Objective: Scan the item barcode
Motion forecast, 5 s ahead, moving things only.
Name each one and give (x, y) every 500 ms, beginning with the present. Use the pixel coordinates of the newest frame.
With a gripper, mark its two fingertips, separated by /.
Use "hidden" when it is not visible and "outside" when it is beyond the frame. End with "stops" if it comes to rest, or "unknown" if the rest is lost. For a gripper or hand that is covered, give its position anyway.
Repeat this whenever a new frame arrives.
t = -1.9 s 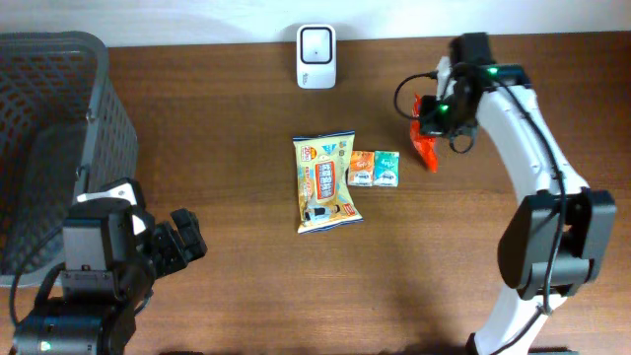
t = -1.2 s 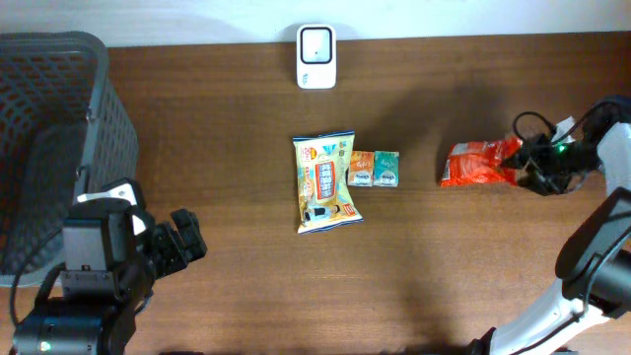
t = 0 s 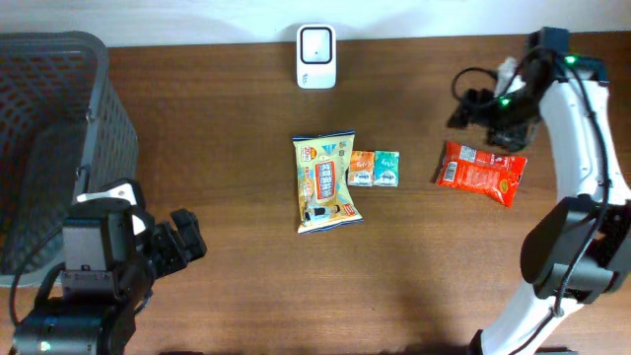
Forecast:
teal tissue pack: (386, 169) (386, 169) hidden hidden (393, 181) (393, 181) (393, 176) (395, 157) (411, 168) (412, 166) (416, 170)
robot's right gripper: (448, 124)/(482, 139) (386, 172)/(396, 174) (453, 155)/(454, 155) (425, 174)/(427, 174) (382, 189)/(403, 185) (371, 183)/(391, 175) (387, 181)/(390, 180) (394, 152)/(395, 152) (423, 172)/(424, 174) (436, 150)/(445, 155) (406, 163)/(414, 164)

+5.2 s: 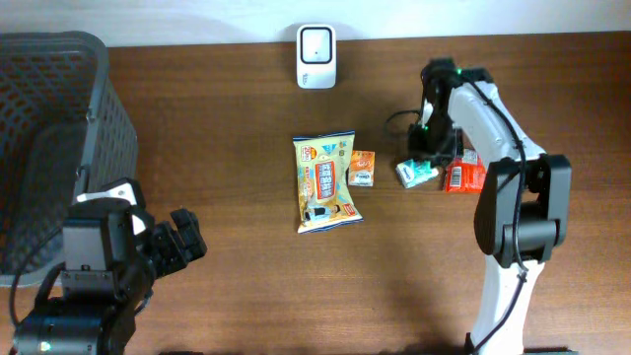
teal tissue pack: (417, 172) (417, 172) (418, 172) (423, 171) (429, 171) (434, 171) (416, 170) (391, 168) (391, 188) (392, 189) (438, 164)
robot's right gripper: (417, 164)/(429, 165) (399, 181)/(415, 180) (399, 174)/(413, 174) (414, 184)/(415, 184) (404, 165)/(409, 165) (414, 175)/(427, 175) (420, 173)/(436, 172) (392, 168)/(392, 168) (398, 159)/(398, 159) (385, 194)/(386, 194) (425, 169)/(434, 168)

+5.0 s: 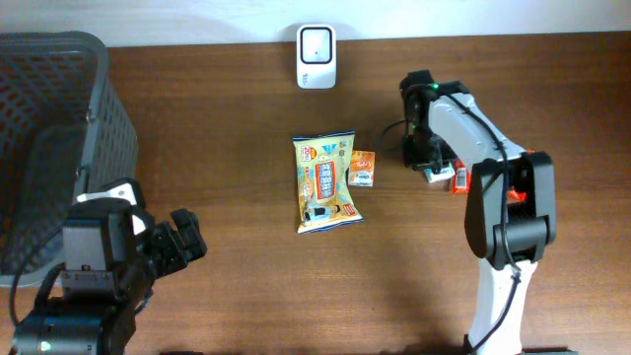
orange tissue pack: (361, 169) (361, 169) (373, 170) (385, 166) (390, 158) (386, 147) (406, 155) (412, 159) stops
yellow wipes bag: (326, 182) (326, 182) (326, 182) (326, 182) (326, 182) (326, 182) (326, 182) (328, 183) (330, 183) (330, 185) (353, 175)
robot's right gripper: (425, 169)/(434, 168) (385, 155)/(401, 155) (372, 174)/(372, 174) (425, 150)/(426, 150) (394, 148)/(394, 148) (396, 148)/(396, 148) (420, 151)/(421, 151) (418, 155)/(433, 158) (332, 179)/(362, 177) (329, 180)/(360, 180) (365, 174)/(365, 174)

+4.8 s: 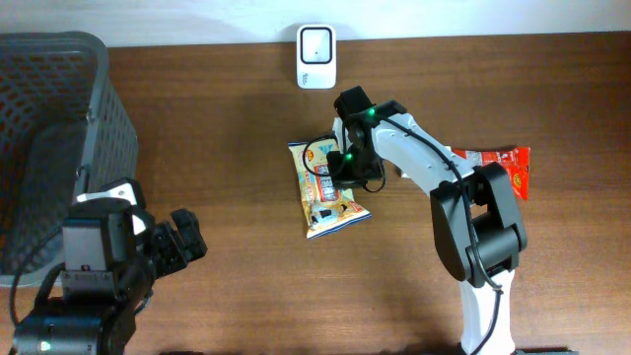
yellow wipes bag: (328, 186) (390, 158) (390, 159) (389, 158) (386, 144) (363, 156) (357, 160) (356, 160) (356, 160) (352, 146) (348, 129)
robot's left gripper: (133, 239)/(190, 215) (133, 239)/(190, 215) (133, 239)/(190, 215) (133, 239)/(190, 215) (133, 239)/(190, 215) (133, 239)/(190, 215) (133, 239)/(190, 215) (132, 236)/(189, 211) (255, 165)/(303, 171) (332, 154)/(367, 182) (349, 161)/(349, 161)
robot's right gripper: (339, 187)/(339, 187) (379, 151)/(379, 150) (387, 159)/(423, 160) (396, 187)/(402, 187) (398, 154)/(398, 154) (340, 181)/(346, 179) (425, 124)/(470, 143) (472, 122)/(513, 148) stops

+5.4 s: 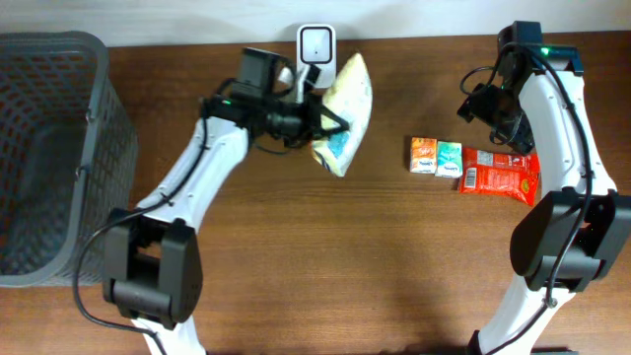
yellow wipes bag: (344, 115) (341, 138) (337, 154) (332, 170) stops
robot's left gripper: (347, 124)/(347, 124) (357, 139)/(357, 139) (354, 136)/(354, 136) (323, 148)/(333, 149) (273, 119)/(325, 112) (151, 156)/(210, 132) (144, 169)/(203, 145) stops
robot's right gripper: (471, 121)/(512, 147) (471, 121)/(512, 147) (471, 121)/(512, 147) (471, 121)/(512, 147) (471, 121)/(512, 147) (469, 121)/(510, 147) (417, 139)/(455, 147) (427, 154)/(441, 154) (426, 161)/(435, 162) (423, 155)/(435, 156) (417, 159)/(429, 161)

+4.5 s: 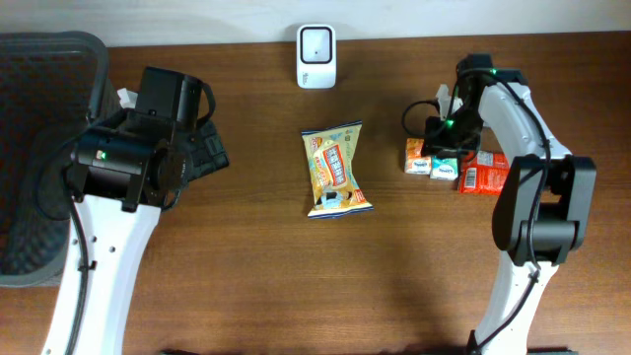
orange tissue pack: (418, 156) (413, 156) (408, 156) (384, 103) (355, 36) hidden hidden hidden hidden hidden hidden
robot's right gripper: (423, 155)/(435, 156) (417, 159)/(429, 161) (419, 166)/(419, 167) (376, 143)/(376, 143) (377, 56)/(377, 56) (337, 43)/(337, 43) (478, 22)/(478, 22) outside outside (534, 129)/(551, 154) (446, 161)/(467, 168)

